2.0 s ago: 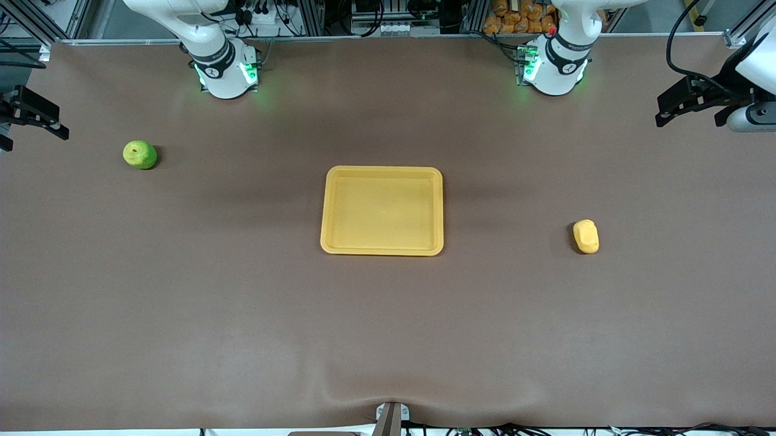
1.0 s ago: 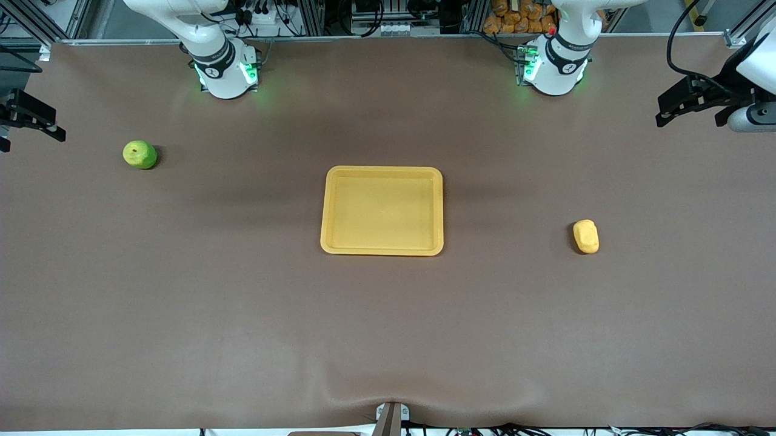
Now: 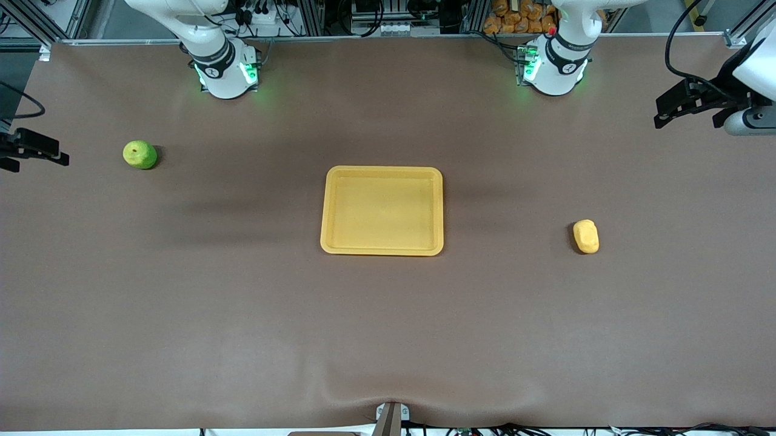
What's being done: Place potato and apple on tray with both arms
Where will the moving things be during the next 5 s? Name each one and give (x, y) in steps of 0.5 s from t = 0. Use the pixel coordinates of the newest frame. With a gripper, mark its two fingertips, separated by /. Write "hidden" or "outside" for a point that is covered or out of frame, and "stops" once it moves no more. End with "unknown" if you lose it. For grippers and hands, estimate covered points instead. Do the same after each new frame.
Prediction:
robot's left gripper: (661, 128)/(718, 127) (654, 133)/(709, 132) (645, 144)/(696, 143) (626, 168)/(674, 168) (603, 192)/(645, 193) (586, 213)/(624, 213) (579, 234)/(613, 233) (576, 246)/(608, 245) (578, 248)/(609, 246) (578, 249)/(603, 248) (581, 250)/(599, 249)
robot's right gripper: (20, 167)/(66, 161) (29, 177)/(70, 174) (40, 179)/(80, 177) (52, 184)/(91, 182) (63, 185)/(100, 183) (73, 178)/(108, 177) (83, 171)/(117, 170) (88, 168)/(119, 165) (97, 166)/(128, 163) (103, 160)/(133, 158) (110, 158)/(139, 156)

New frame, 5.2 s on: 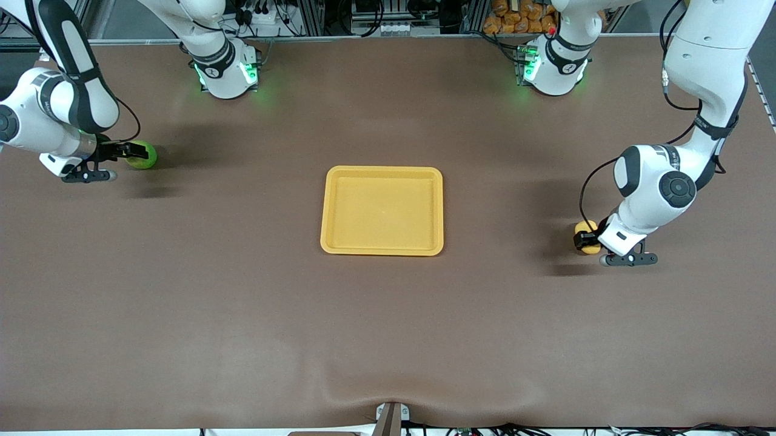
green apple: (141, 154) (141, 155) (140, 155) (137, 155) (132, 159) (127, 164) (133, 169) (139, 175) (146, 180) (188, 179) (228, 177)
yellow potato: (588, 237) (588, 240) (568, 232) (532, 225) (481, 220) (432, 216) (426, 220) (421, 224) (416, 228) hidden hidden
robot's left gripper: (581, 250)/(599, 250) (582, 254)/(601, 253) (559, 243)/(579, 245) (524, 238)/(543, 239) (466, 225)/(485, 226) (426, 223)/(446, 223) (410, 227)/(429, 227) (413, 234)/(431, 234) (406, 234)/(438, 235) (418, 244)/(452, 243) (463, 246)/(502, 245)
robot's right gripper: (116, 157)/(145, 155) (116, 156)/(145, 154) (121, 158)/(148, 157) (126, 157)/(150, 156) (126, 157)/(150, 155) (114, 167)/(140, 165) (105, 178)/(132, 174) (109, 182)/(136, 177) (133, 187)/(161, 182) (176, 185)/(205, 183) (220, 177)/(250, 177)

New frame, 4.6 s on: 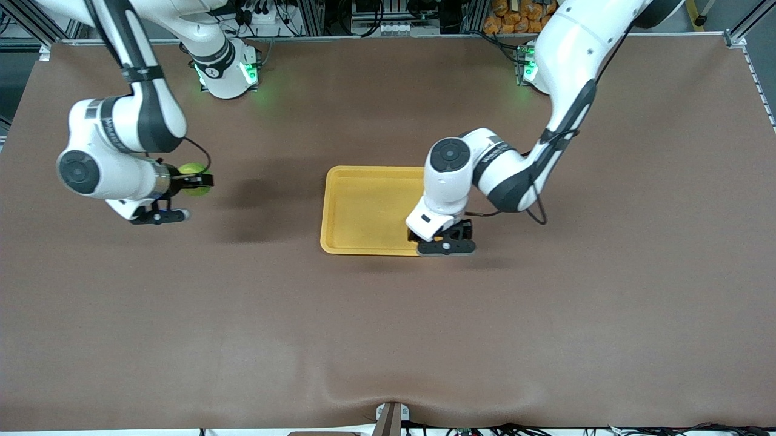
green apple: (193, 179) (233, 176) (273, 173) (306, 177) (333, 185) (346, 196) (347, 204) stops
robot's left gripper: (422, 246)/(456, 245) (469, 244)/(509, 243) (522, 232)/(567, 230) (575, 216)/(623, 211) (623, 197)/(677, 195) (641, 181)/(698, 177) (643, 178)/(700, 175) (651, 169)/(708, 165) (665, 148)/(722, 145) (655, 128)/(710, 126) (655, 123)/(710, 121)
robot's right gripper: (182, 184)/(211, 182) (224, 177)/(254, 176) (257, 174)/(287, 176) (295, 178)/(322, 182) (327, 183)/(354, 189) (332, 198)/(357, 205) (333, 204)/(359, 211) (336, 203)/(365, 212) (321, 201)/(353, 211) (289, 204)/(325, 217) (249, 209)/(285, 225)

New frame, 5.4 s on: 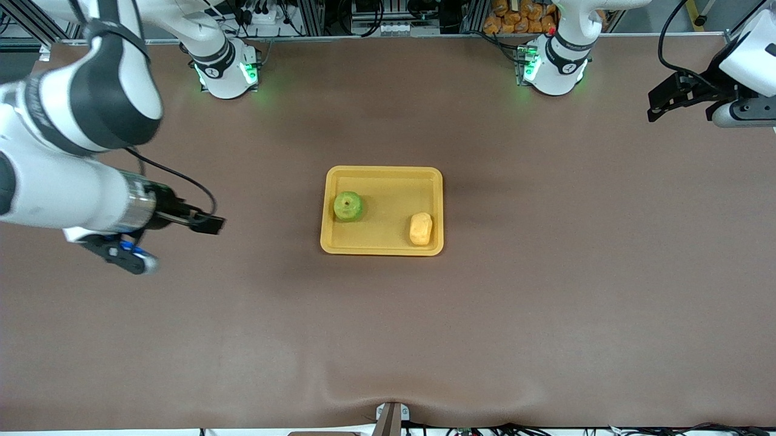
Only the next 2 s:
robot's right gripper: (184, 204)/(222, 222) (120, 186)/(164, 199) (77, 169)/(122, 182) (34, 154)/(78, 165) (38, 142)/(85, 146)

